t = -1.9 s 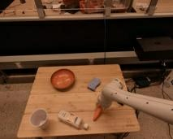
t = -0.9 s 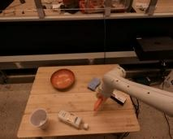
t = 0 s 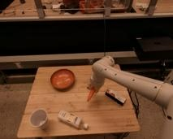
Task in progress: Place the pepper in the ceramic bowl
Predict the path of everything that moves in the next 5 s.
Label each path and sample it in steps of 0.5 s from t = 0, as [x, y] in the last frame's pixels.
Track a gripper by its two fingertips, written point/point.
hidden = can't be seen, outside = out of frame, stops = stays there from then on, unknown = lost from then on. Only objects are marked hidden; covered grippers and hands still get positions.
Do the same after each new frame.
orange pepper: [91, 94] [88, 88] [84, 85] [80, 82] [78, 80] [76, 79] [74, 79] [72, 78] [71, 77] stops
robot's right gripper: [93, 91]/[90, 89] [89, 86]/[86, 84] [84, 82]/[81, 80] [82, 80]/[78, 78] [79, 78]/[76, 77] [77, 77]/[74, 75] [75, 76]/[72, 74] [74, 75]/[71, 74] [73, 74]/[69, 73] [72, 74]/[69, 73] [71, 74]/[68, 72]

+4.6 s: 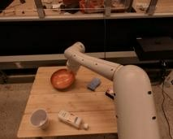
orange pepper: [70, 77] [70, 77] [70, 77] [69, 77] [69, 76] [69, 76] [68, 76] [68, 76] [68, 76] [63, 81] [63, 81]
robot's right gripper: [72, 74]/[68, 73] [71, 74]/[68, 72] [71, 73]/[68, 72] [71, 73]/[67, 72] [70, 73]/[67, 72] [69, 73]/[66, 71] [70, 73]/[65, 71] [71, 73]/[64, 70] [73, 74]/[62, 70] [73, 74]/[61, 70] [74, 74]/[59, 69]

